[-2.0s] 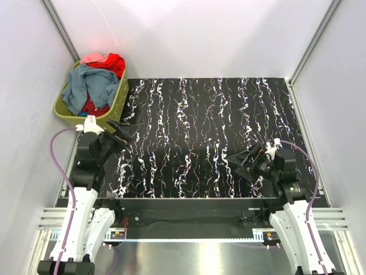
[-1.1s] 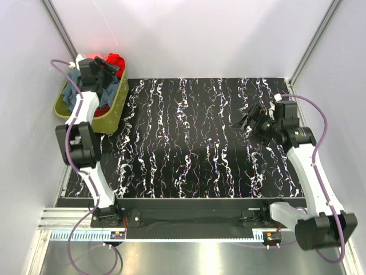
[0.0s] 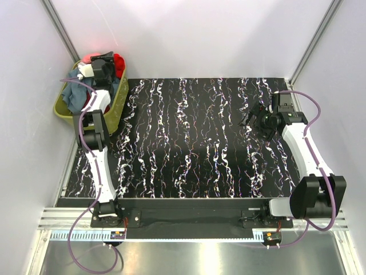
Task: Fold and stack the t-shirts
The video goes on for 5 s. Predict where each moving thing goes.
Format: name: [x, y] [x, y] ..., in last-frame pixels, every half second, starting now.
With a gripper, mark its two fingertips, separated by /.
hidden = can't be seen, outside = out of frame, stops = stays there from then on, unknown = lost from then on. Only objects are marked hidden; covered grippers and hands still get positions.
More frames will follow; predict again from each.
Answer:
bright red t-shirt: [109, 65] [110, 63] [106, 60] [102, 59] [101, 60] [100, 62] [94, 55] [153, 76] [182, 143] [183, 147] [183, 147]
grey-blue t-shirt: [90, 87] [90, 87] [90, 91] [89, 95] [87, 99] [85, 103] [84, 106] stops
left gripper: [113, 52]/[114, 61] [114, 55]/[114, 57] [107, 38]/[108, 42] [101, 27]/[102, 30] [96, 20]/[97, 24] [91, 14]/[93, 18] outside [137, 3]/[134, 8] [175, 123]/[160, 128] [174, 154]/[159, 157] [194, 150]/[180, 149]
right gripper: [239, 125]/[254, 133] [240, 124]/[254, 132] [238, 125]/[253, 133] [236, 126]/[251, 134] [235, 126]/[250, 134] [234, 126]/[250, 134] [232, 125]/[248, 133] [224, 130]/[241, 141] [214, 152]/[230, 159] [212, 156]/[227, 163] [226, 153]/[237, 159]

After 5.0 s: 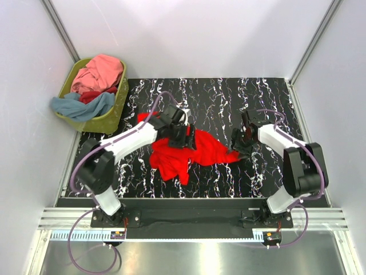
bright red t-shirt: [183, 147] [183, 147] [183, 146] [182, 106] [179, 94] [141, 92] [149, 107] [190, 127] [196, 136] stops
left gripper: [196, 149]/[182, 147] [193, 159]/[183, 156] [187, 136]/[182, 136] [129, 95]/[127, 98] [98, 77]/[97, 81] [58, 70]/[57, 75] [132, 109]/[130, 113] [220, 162]/[214, 162] [218, 169]/[205, 165] [152, 139]/[140, 144] [143, 151]/[133, 157]
right gripper: [228, 152]/[238, 159] [226, 152]/[237, 158] [234, 138]/[238, 140] [255, 60]/[258, 63] [257, 14]/[259, 18] [191, 8]/[194, 12] [223, 59]/[226, 63] [253, 112]/[256, 115] [261, 110]/[266, 113] [252, 116]/[265, 124] [220, 145]/[230, 147]

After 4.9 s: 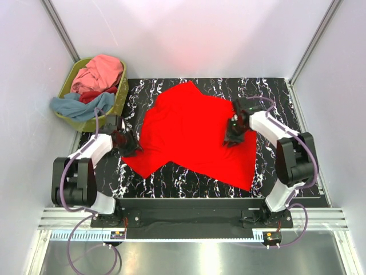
bright red t-shirt: [196, 136] [197, 136] [196, 138] [196, 138] [196, 141] [197, 149] [197, 155] stops
left gripper: [143, 150]/[132, 156] [146, 159]/[139, 164] [146, 180]/[141, 185] [146, 155]/[136, 162] [153, 137]/[142, 142] [152, 152]/[142, 157] [152, 156]/[141, 161] [159, 116]/[146, 119] [168, 102]/[156, 103] [167, 104]/[159, 106] [166, 103]/[162, 104]
right gripper: [222, 144]/[232, 146] [208, 152]/[217, 152] [199, 157]/[209, 156] [192, 160]/[203, 159] [190, 159]/[203, 159] [196, 167]/[210, 168] [204, 165]/[220, 167] [222, 122]/[238, 130] [237, 108]/[251, 115] [237, 112]/[250, 117] [241, 113]/[248, 116]

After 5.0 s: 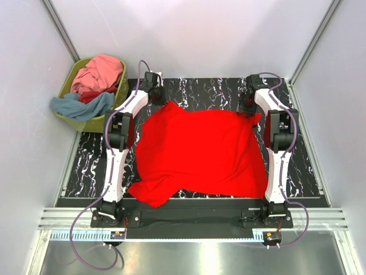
bright red t-shirt: [197, 155] [198, 152] [198, 163] stops
left gripper: [166, 104]/[162, 105] [163, 97]/[160, 98] [152, 144]/[142, 148] [153, 149]/[140, 152] [156, 128]/[143, 131] [162, 124]/[151, 128] [160, 126]/[152, 129] [159, 126]/[152, 129] [157, 126]/[154, 128] [158, 122]/[156, 124] [160, 118]/[158, 119]
right gripper: [241, 113]/[248, 116] [243, 112]/[247, 114] [240, 152]/[249, 158] [242, 148]/[256, 159] [245, 140]/[257, 150] [244, 139]/[256, 148] [244, 139]/[255, 148] [243, 139]/[255, 149] [243, 140]/[254, 150] [246, 141]/[255, 149] [249, 141]/[256, 148]

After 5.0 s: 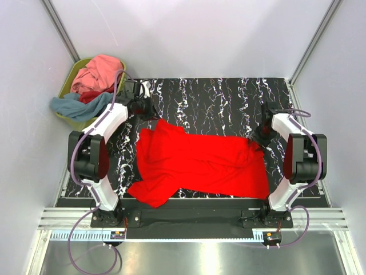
bright red t-shirt: [198, 164] [197, 162] [198, 150] [198, 143] [197, 138] [198, 131] stops
left gripper: [160, 118]/[158, 119] [160, 108]/[158, 109] [162, 75]/[160, 77] [165, 54]/[164, 57] [162, 54]/[161, 57] [161, 58]/[161, 65] [157, 91]/[152, 99] [153, 125]/[144, 133] [146, 139]/[134, 149] [145, 151]/[131, 159] [142, 156]/[129, 164]
right gripper: [249, 142]/[256, 148] [253, 140]/[256, 143] [257, 113]/[259, 116] [257, 98]/[260, 100] [259, 96]/[262, 98] [261, 92]/[266, 97] [232, 112]/[243, 117] [203, 132]/[220, 137] [174, 184]/[189, 187] [173, 192]/[182, 194] [173, 194]/[177, 195]

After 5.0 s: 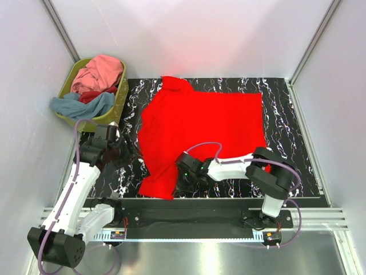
left gripper: [142, 156]/[129, 164] [152, 177]/[136, 182] [163, 173]/[149, 178] [160, 159]/[148, 163] [153, 157]/[144, 161] [143, 179]/[137, 183] [145, 174]/[140, 177] [147, 170]/[143, 171] [148, 167]/[145, 170] [149, 166]/[146, 168] [150, 165]/[148, 167]
right gripper: [173, 194]/[177, 195] [189, 198]/[196, 199] [193, 180]/[203, 183] [203, 172]/[213, 175] [211, 166]/[221, 168] [217, 164]/[227, 168] [237, 160]/[245, 167] [257, 157]/[263, 167] [263, 162]/[269, 170] [264, 167]/[269, 174] [265, 171]/[269, 176]

